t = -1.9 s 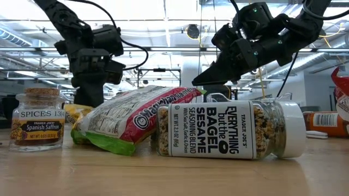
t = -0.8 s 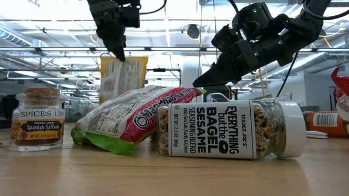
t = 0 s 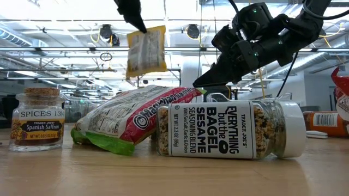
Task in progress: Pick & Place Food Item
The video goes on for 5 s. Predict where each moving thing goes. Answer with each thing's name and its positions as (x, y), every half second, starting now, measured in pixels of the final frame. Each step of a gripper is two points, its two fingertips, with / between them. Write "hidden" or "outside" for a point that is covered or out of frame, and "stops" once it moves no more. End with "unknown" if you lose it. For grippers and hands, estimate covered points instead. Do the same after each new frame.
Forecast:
yellow snack bag: (147, 52) (153, 68) (160, 85) (163, 94) (164, 98) (165, 101) (165, 101) hidden hidden hidden hidden
robot's left gripper: (147, 34)/(147, 33) (163, 48)/(163, 48) (163, 72)/(163, 72) (165, 76)/(165, 76) (165, 83)/(165, 83) (165, 85)/(165, 85) (165, 86)/(165, 85) (161, 78)/(162, 78) (151, 53)/(151, 50) (138, 65)/(138, 61) (143, 44)/(143, 39)
robot's right gripper: (196, 82)/(194, 84) (198, 85)/(196, 87) (197, 88)/(196, 89) (201, 91)/(200, 92) (201, 91)/(201, 92) (201, 91)/(201, 93) (201, 91)/(201, 93) (201, 91)/(201, 93) (202, 92)/(201, 94) (203, 93)/(202, 95) (196, 80)/(196, 82)

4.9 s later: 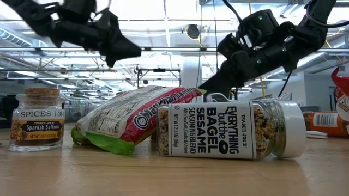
orange bottle with barcode: (329, 124) (329, 124) (329, 124) (329, 124) (329, 124) (329, 124) (339, 124) stops
white-handled metal utensil: (292, 133) (292, 133) (292, 133) (292, 133) (292, 133) (286, 131) (239, 102) (231, 95) (234, 93) (235, 97) hidden
robot's left gripper: (142, 53)/(142, 48) (142, 29)/(140, 24) (142, 26)/(141, 20) (148, 34)/(148, 25) (148, 35)/(148, 24) (148, 35)/(148, 25) (148, 36)/(148, 25) (148, 37)/(148, 27) (148, 38)/(148, 29) (148, 39)/(148, 30) (148, 41)/(148, 32)
robot's right gripper: (199, 86)/(199, 88) (192, 62)/(192, 65) (220, 73)/(218, 76) (244, 114)/(245, 115) (244, 132)/(247, 131) (246, 131)/(247, 131) (226, 102)/(226, 102) (225, 61)/(225, 61) (232, 67)/(232, 67) (235, 95)/(235, 95) (234, 108)/(234, 108)

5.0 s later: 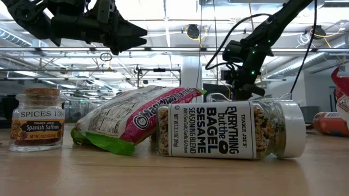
robot's left gripper: (148, 41)/(148, 32) (148, 41)/(148, 33) (147, 42)/(148, 34) (147, 42)/(148, 34) (143, 41)/(143, 34) (122, 44)/(120, 33) (117, 40)/(111, 21) (120, 43)/(113, 19) (99, 55)/(94, 36) (112, 61)/(110, 45) (118, 61)/(118, 46)
robot's right gripper: (234, 108)/(234, 108) (235, 114)/(235, 114) (232, 115)/(231, 115) (227, 108)/(226, 107) (217, 80)/(217, 79) (199, 49)/(196, 50) (188, 11)/(184, 20) (216, 20)/(205, 35) (223, 37)/(212, 49) (237, 106)/(228, 107) (247, 139)/(238, 135)

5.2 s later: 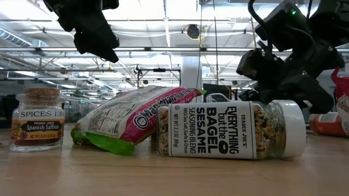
robot's left gripper: (118, 61)/(118, 47) (118, 61)/(117, 47) (119, 61)/(118, 46) (133, 53)/(133, 41) (150, 47)/(151, 37) (153, 52)/(154, 44) (156, 53)/(156, 48) (159, 54)/(157, 48) (158, 55)/(156, 49) (156, 58)/(154, 55) (137, 81)/(132, 81)
robot's right gripper: (248, 141)/(240, 137) (246, 138)/(245, 138) (235, 84)/(235, 83) (237, 61)/(237, 60) (243, 75)/(243, 75) (240, 102)/(240, 102) (242, 114)/(242, 114) (242, 114)/(242, 114) (241, 113)/(241, 112) (232, 83)/(233, 82) (223, 46)/(222, 52)

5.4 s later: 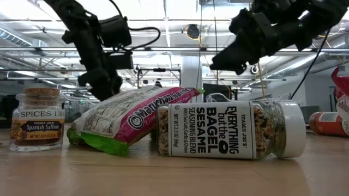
metal spoon: hidden hidden hidden hidden hidden (181, 68) (184, 65) (183, 65) (182, 66) (186, 73) (195, 71)
robot's left gripper: (122, 110)/(117, 112) (124, 125)/(122, 127) (117, 129)/(115, 130) (111, 128)/(111, 128) (131, 104)/(131, 104) (155, 79)/(155, 79) (157, 77)/(157, 77) (157, 77)/(157, 77) (162, 74)/(161, 74) (168, 58)/(169, 58) (171, 30)/(172, 25)
robot's right gripper: (213, 60)/(212, 67) (213, 67)/(211, 73) (213, 69)/(211, 73) (213, 69)/(211, 74) (211, 66)/(209, 70) (202, 51)/(202, 52) (205, 59)/(205, 60) (206, 61)/(206, 61) (206, 62)/(206, 62) (207, 68)/(207, 68) (214, 66)/(214, 66)

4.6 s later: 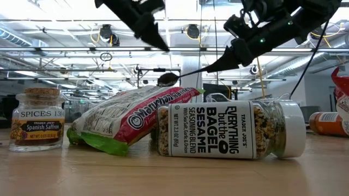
metal spoon: (187, 75) (196, 70) (205, 62) (216, 63) (226, 76) (236, 92) (238, 102) (238, 106) hidden hidden hidden
robot's left gripper: (169, 50)/(170, 50) (172, 29)/(173, 23) (174, 39)/(176, 32) (172, 37)/(172, 27) (173, 32)/(172, 21) (173, 32)/(172, 22) (173, 33)/(172, 23) stops
robot's right gripper: (209, 70)/(209, 70) (215, 63)/(215, 63) (220, 59)/(220, 59) (230, 57)/(230, 57) (240, 73)/(240, 73) (251, 85)/(251, 85) (253, 92)/(253, 92) (251, 99)/(251, 99) stops

